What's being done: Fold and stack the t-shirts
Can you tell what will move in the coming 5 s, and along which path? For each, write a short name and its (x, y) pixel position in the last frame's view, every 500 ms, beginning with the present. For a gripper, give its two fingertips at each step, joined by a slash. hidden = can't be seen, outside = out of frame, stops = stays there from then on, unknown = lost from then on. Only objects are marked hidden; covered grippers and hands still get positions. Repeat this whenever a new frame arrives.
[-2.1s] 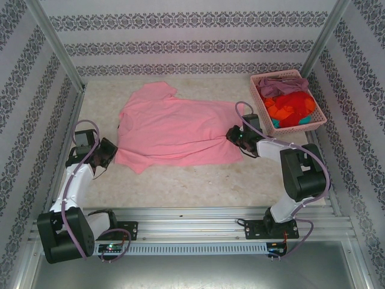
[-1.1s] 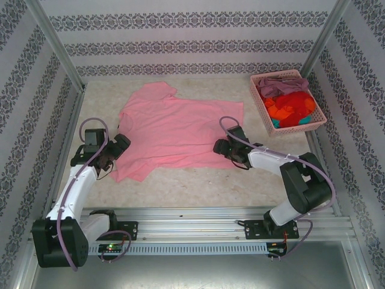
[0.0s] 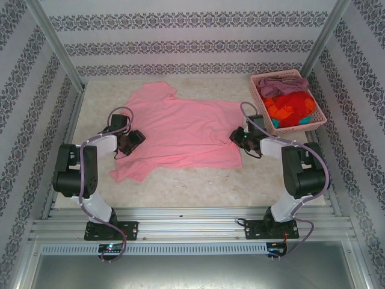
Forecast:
robot's left gripper: (134, 147)/(142, 140) (129, 142)/(137, 134) (121, 140)/(132, 128) (111, 168)/(124, 154) (113, 177)/(123, 165) (117, 179)/(125, 167) (119, 178)/(127, 166) (119, 177)/(127, 166) (117, 178)/(126, 166) (121, 177)/(127, 166) (125, 175)/(126, 173)
robot's right gripper: (232, 137)/(234, 138) (232, 123)/(235, 125) (236, 139)/(245, 145) (231, 155)/(237, 159) (236, 157)/(236, 157) (237, 144)/(237, 145) (232, 150)/(238, 154) (234, 151)/(234, 151) (244, 160)/(244, 160) (240, 157)/(240, 157) (240, 156)/(240, 156)

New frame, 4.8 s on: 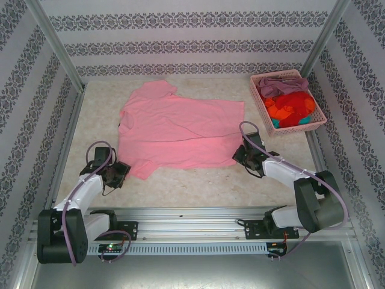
pink t-shirt: (176, 130) (176, 129) (175, 128) (173, 126) (173, 126) (173, 126) (173, 126) (170, 129) (168, 131) (167, 133) (165, 135)
robot's left gripper: (124, 178)/(128, 170) (124, 160)/(124, 160) (121, 160)/(121, 160) (120, 157)/(127, 147) (116, 165)/(124, 155) (120, 168)/(125, 161) (121, 164)/(125, 159) (121, 167)/(121, 167) (119, 184)/(119, 184) (123, 162)/(123, 161) (119, 166)/(121, 164)
robot's right gripper: (240, 156)/(240, 156) (239, 153)/(239, 153) (240, 142)/(240, 142) (233, 128)/(233, 128) (232, 133)/(232, 133) (232, 134)/(232, 134) (233, 134)/(233, 134) (233, 135)/(233, 135) (236, 153)/(236, 153) (231, 149)/(231, 149) (229, 145)/(229, 145)

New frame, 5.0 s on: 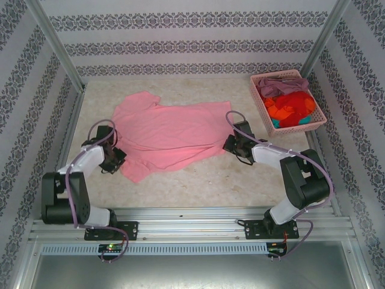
pink t-shirt: (165, 135) (164, 137) (164, 137) (163, 138) (163, 138) (166, 127) (164, 126) (164, 128) (164, 129) (165, 130) (168, 136)
robot's left gripper: (119, 165)/(121, 163) (117, 178)/(121, 174) (119, 177)/(119, 177) (118, 187)/(118, 187) (121, 183)/(121, 183) (122, 148)/(122, 148) (121, 161)/(121, 161) (116, 179)/(121, 172) (114, 181)/(119, 174) (117, 173)/(117, 173) (116, 181)/(116, 181)
robot's right gripper: (229, 145)/(229, 145) (228, 147)/(228, 147) (228, 147)/(228, 147) (229, 146)/(229, 146) (228, 146)/(228, 146) (223, 137)/(223, 137) (227, 138)/(227, 138) (230, 150)/(230, 150) (230, 152)/(230, 152) (231, 150)/(231, 150) (238, 166)/(238, 166)

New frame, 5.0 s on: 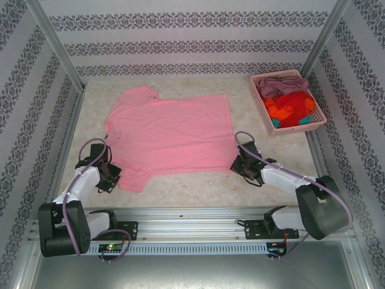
pink t-shirt: (168, 136) (170, 136) (169, 131) (167, 125) (168, 123) (169, 122) (170, 122) (170, 122) (170, 122) (170, 122) (173, 121)
robot's left gripper: (116, 181)/(116, 181) (113, 178)/(113, 178) (107, 163)/(107, 163) (103, 143)/(103, 143) (106, 130)/(106, 130) (108, 122)/(108, 122) (108, 122)/(109, 121) (108, 123)/(108, 123) (99, 127)/(118, 118) (113, 149)/(125, 139) (125, 154)/(132, 144)
robot's right gripper: (238, 167)/(238, 167) (240, 169)/(240, 169) (238, 154)/(238, 154) (237, 141)/(237, 141) (239, 135)/(239, 135) (238, 131)/(238, 131) (237, 127)/(237, 127) (235, 126)/(235, 126) (227, 121)/(241, 126) (195, 129)/(207, 130) (196, 136)/(206, 137)

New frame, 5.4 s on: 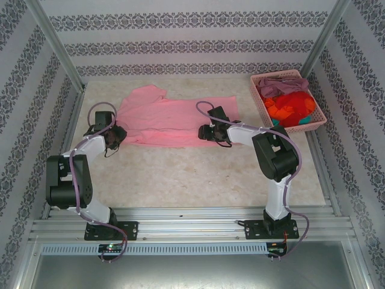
robot's left gripper: (120, 138)/(122, 135) (120, 133)/(120, 133) (114, 127)/(123, 119) (113, 151)/(124, 138) (125, 149)/(128, 133) (114, 134)/(116, 124) (112, 140)/(117, 127) (123, 147)/(126, 132) (117, 139)/(119, 132) (118, 137)/(119, 132) (115, 132)/(115, 132)
robot's right gripper: (202, 134)/(211, 135) (205, 135)/(214, 136) (207, 136)/(215, 137) (207, 135)/(216, 137) (207, 135)/(216, 137) (208, 135)/(217, 137) stops

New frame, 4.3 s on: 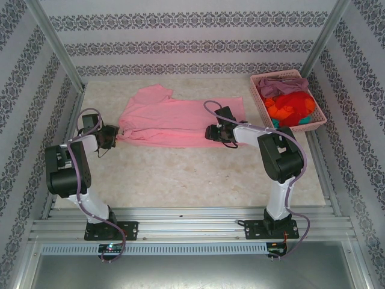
pink t-shirt: (180, 119) (182, 118) (183, 116) (182, 118) (181, 120) (178, 126) (179, 135) stops
robot's left gripper: (116, 139)/(117, 131) (118, 134)/(118, 134) (109, 120)/(110, 120) (109, 130)/(118, 117) (134, 136)/(142, 126) (130, 147)/(138, 135) (131, 157)/(142, 141) (139, 157)/(147, 141) (146, 146)/(153, 129) (123, 156)/(133, 140) (118, 153)/(129, 137)
robot's right gripper: (209, 135)/(218, 137) (210, 135)/(219, 137) (211, 135)/(220, 137) (211, 135)/(220, 137) (204, 136)/(215, 137) (207, 145)/(217, 146) (203, 152)/(213, 153) (201, 148)/(212, 148) (206, 147)/(216, 148) (209, 147)/(220, 148) (210, 148)/(221, 149)

